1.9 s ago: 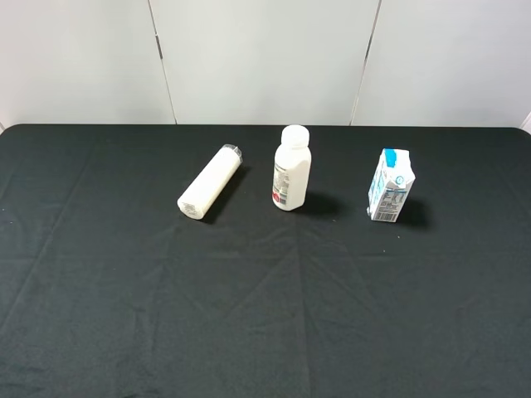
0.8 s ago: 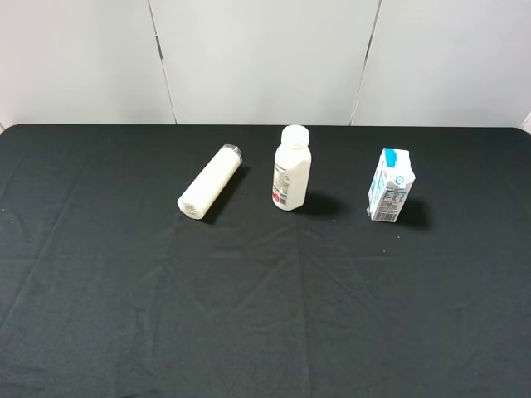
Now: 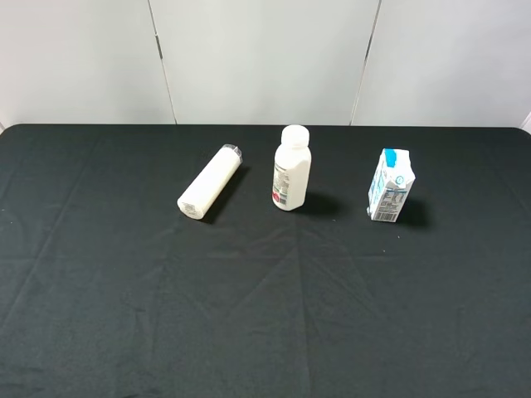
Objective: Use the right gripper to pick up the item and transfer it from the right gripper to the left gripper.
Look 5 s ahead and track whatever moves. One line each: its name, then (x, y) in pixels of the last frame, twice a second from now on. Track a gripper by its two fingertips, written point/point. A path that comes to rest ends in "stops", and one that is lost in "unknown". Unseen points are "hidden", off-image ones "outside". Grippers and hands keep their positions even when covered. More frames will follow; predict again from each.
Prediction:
white and blue milk carton: (391, 185) (391, 185) (391, 185) (391, 185) (391, 185) (391, 185) (391, 185) (391, 185) (389, 186) (395, 173) (405, 153)
right gripper: outside outside (430, 135)/(504, 120) (415, 144)/(485, 131) (390, 158)/(454, 148) (368, 173)/(427, 166) (358, 192)/(413, 186) (360, 196)/(411, 189) (373, 194)/(401, 185) (381, 181)/(406, 171) (389, 161)/(416, 151)

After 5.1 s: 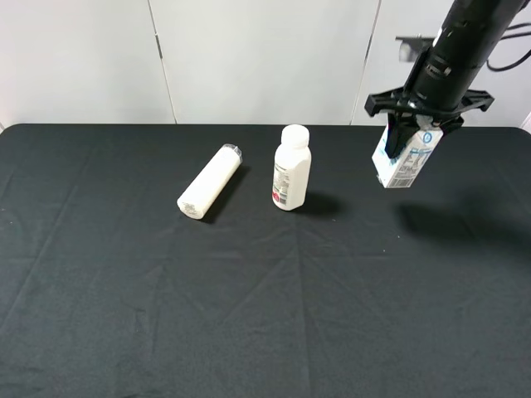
white and blue milk carton: (407, 148) (407, 118) (400, 94) (386, 73) (326, 97) (280, 106) (278, 112) (263, 118) (251, 114) (245, 110) (235, 105)
left gripper: outside outside outside outside outside outside outside (19, 226)/(0, 149) (113, 221)/(72, 143) (153, 201)/(117, 122) (181, 191)/(153, 107)
right gripper: (391, 156)/(419, 146) (388, 128)/(419, 118) (382, 107)/(411, 94) (371, 89)/(394, 73) (319, 124)/(326, 93) (286, 142)/(278, 102) (290, 149)/(273, 109) (274, 154)/(258, 114) (263, 152)/(247, 111) (257, 149)/(241, 108) (249, 145)/(231, 102)

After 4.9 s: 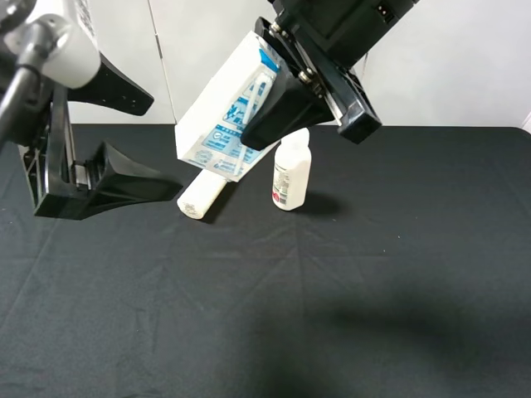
white and blue milk carton: (236, 106) (225, 98) (224, 95) (224, 95) (225, 95) (230, 100) stops
left gripper: (178, 192)/(149, 106) (200, 190)/(170, 114) (226, 184)/(187, 103) (242, 173)/(197, 92) (234, 158)/(203, 102) (230, 161)/(201, 107) stops
right gripper: (251, 146)/(233, 104) (241, 140)/(222, 96) (238, 137)/(221, 93) (238, 137)/(221, 93) (238, 137)/(221, 93) (230, 143)/(210, 56) (237, 142)/(217, 52) (294, 130)/(273, 35) (365, 116)/(337, 12) (440, 191)/(431, 82) (502, 334)/(529, 224)

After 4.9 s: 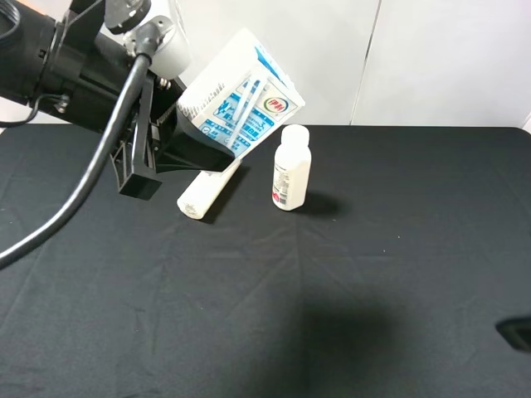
white and blue milk carton: (231, 101) (231, 101) (231, 101) (231, 101) (231, 101) (231, 91) (186, 37) (81, 51) (84, 112) (92, 161) (97, 191)
left gripper: (230, 162)/(201, 108) (230, 162)/(201, 108) (230, 162)/(201, 108) (230, 162)/(201, 108) (230, 162)/(201, 108) (231, 152)/(202, 99) (192, 83)/(159, 52) (96, 86)/(60, 69) (98, 140)/(65, 130) (106, 185)/(75, 180) (108, 213)/(79, 210)

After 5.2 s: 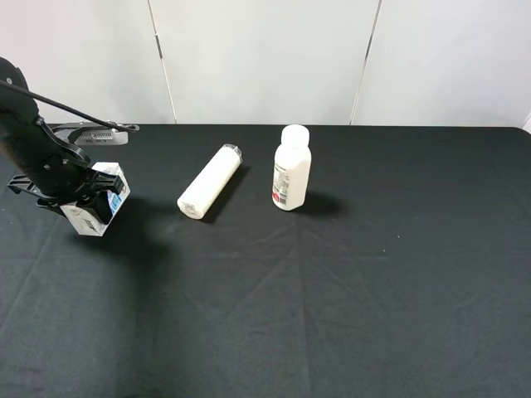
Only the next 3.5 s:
left gripper: (107, 221)/(78, 218) (118, 219)/(66, 222) (114, 185)/(47, 187) (67, 115)/(3, 113) (17, 91)/(0, 91) outside outside outside

